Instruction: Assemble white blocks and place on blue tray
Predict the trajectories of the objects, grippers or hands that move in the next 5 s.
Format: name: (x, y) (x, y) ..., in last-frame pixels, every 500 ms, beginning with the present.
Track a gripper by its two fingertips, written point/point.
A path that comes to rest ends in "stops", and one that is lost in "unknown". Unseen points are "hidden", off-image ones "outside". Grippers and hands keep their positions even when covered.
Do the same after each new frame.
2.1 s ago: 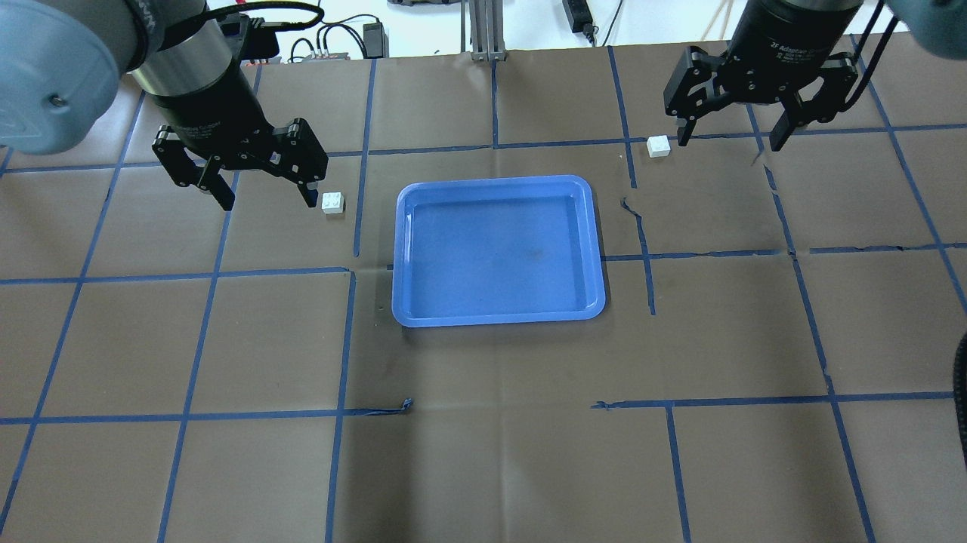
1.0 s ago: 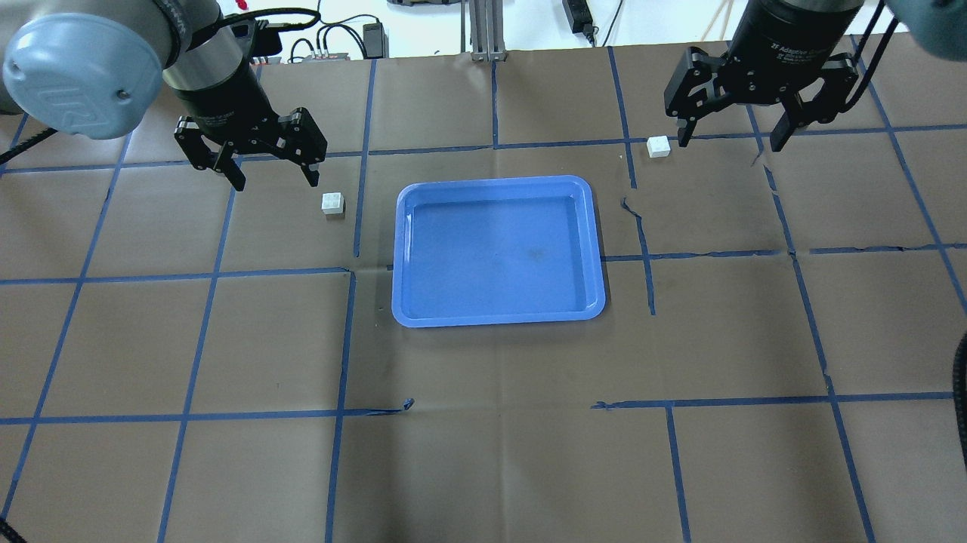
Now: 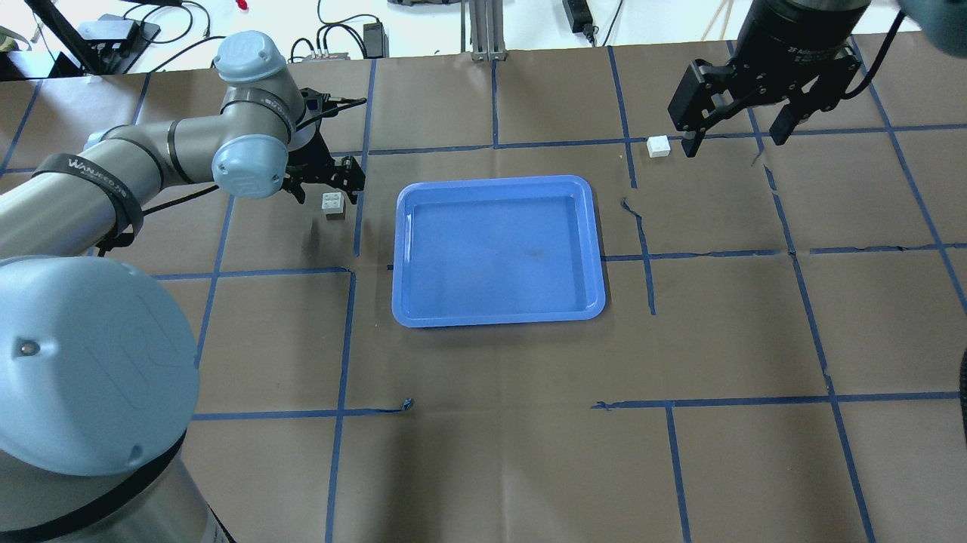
small white block: (332, 202) (332, 202) (325, 194) (384, 208) (420, 226) (453, 245) (482, 261) stops
robot's left gripper: (306, 199)/(353, 199) (317, 208)/(351, 209) (319, 201)/(337, 202) (374, 208)/(392, 215) (449, 237)/(457, 254) (473, 250)/(473, 268) (476, 254)/(476, 271) (476, 256)/(478, 280) (468, 225)/(472, 268) (416, 208)/(422, 264) (359, 199)/(398, 253)
robot's right gripper: (691, 151)/(771, 140) (725, 157)/(768, 106) (746, 133)/(746, 74) (757, 77)/(737, 26) (727, 76)/(707, 32) (703, 111)/(690, 73) (691, 132)/(675, 94) (685, 148)/(667, 112) (677, 165)/(659, 130) (669, 163)/(653, 127) (661, 156)/(648, 125)

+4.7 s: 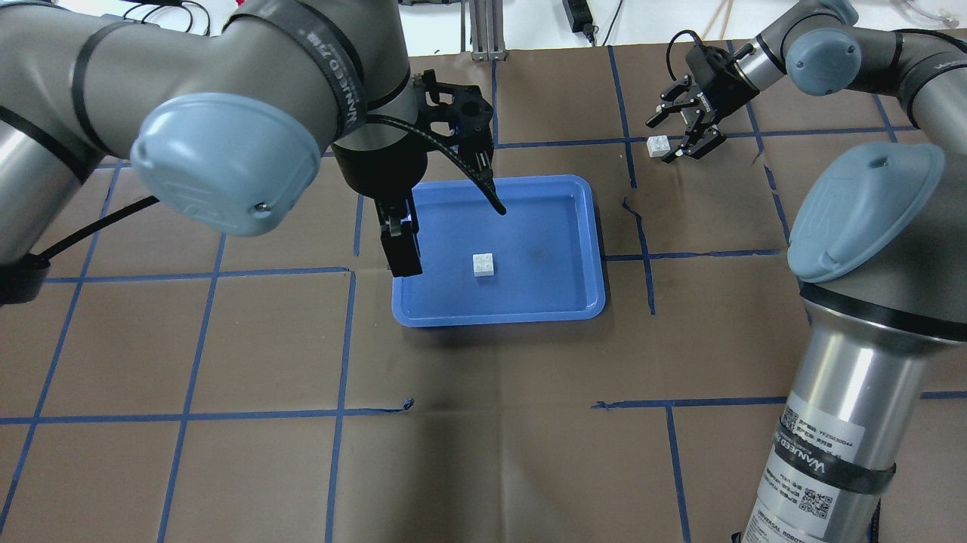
small white block: (657, 146) (657, 146) (657, 146) (656, 141) (659, 129) (652, 112) (611, 146) (570, 180) (530, 214) (512, 234) (511, 243)
robot's left gripper: (402, 209)/(413, 270) (325, 181)/(382, 220) (249, 164)/(328, 163) (248, 178)/(327, 173) (244, 176)/(323, 169) stops
robot's right gripper: (665, 160)/(650, 126) (662, 154)/(651, 126) (663, 151)/(654, 129) (661, 148)/(656, 134) (666, 134)/(661, 119) (656, 113)/(651, 98) (606, 129)/(603, 113) (557, 174)/(557, 157) (530, 221)/(531, 203) (513, 243)/(513, 225) (511, 251)/(511, 233)

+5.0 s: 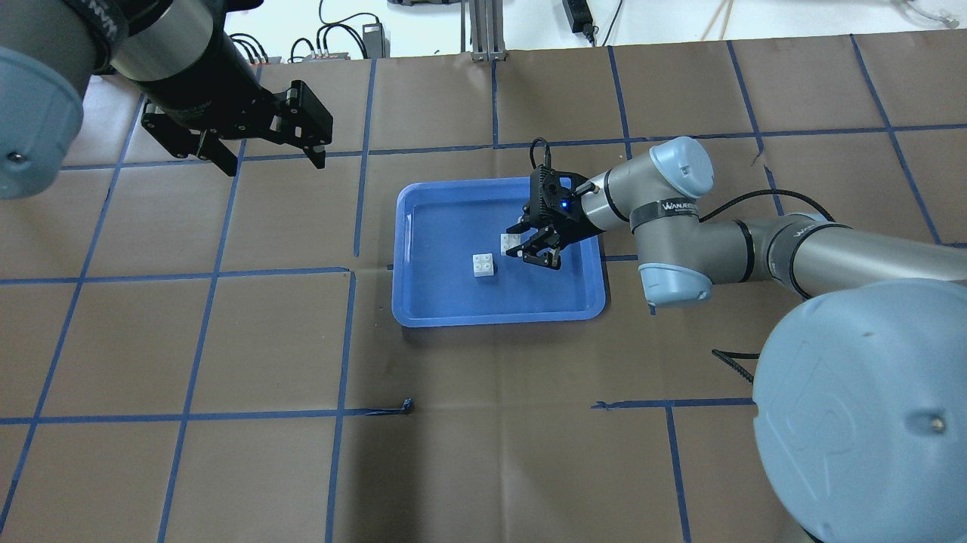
small white block: (511, 243) (509, 247) (509, 252) (506, 256) (504, 260) stops
robot's right gripper: (511, 251)/(511, 233) (510, 257)/(511, 238) (509, 260)/(510, 242) (507, 265)/(508, 246) (502, 269)/(502, 251) stops

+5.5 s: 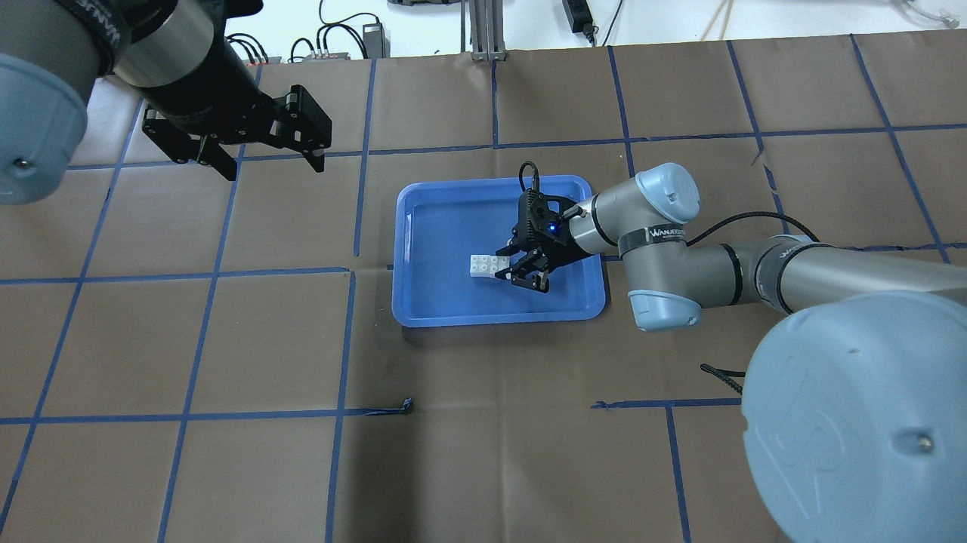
robot's right gripper: (500, 275)/(501, 257) (500, 275)/(500, 256) (500, 274)/(501, 256) (500, 275)/(501, 255) (500, 278)/(501, 253) (505, 282)/(507, 237) (518, 258)/(524, 212) (559, 222)/(567, 178) (627, 187)/(651, 145) (667, 161)/(722, 134) (686, 149)/(764, 141)

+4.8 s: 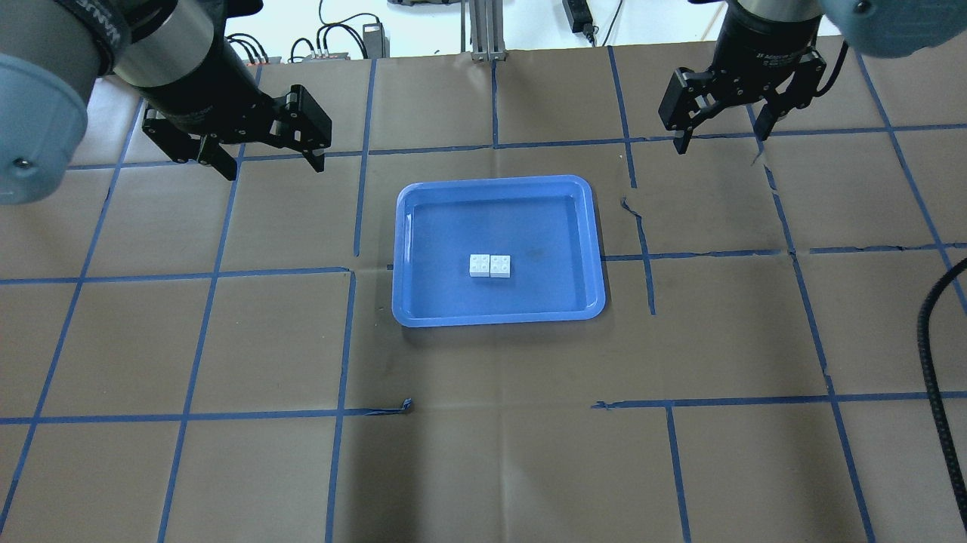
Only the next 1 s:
robot's right gripper: (681, 150)/(755, 138) (689, 151)/(771, 146) (693, 156)/(776, 150)

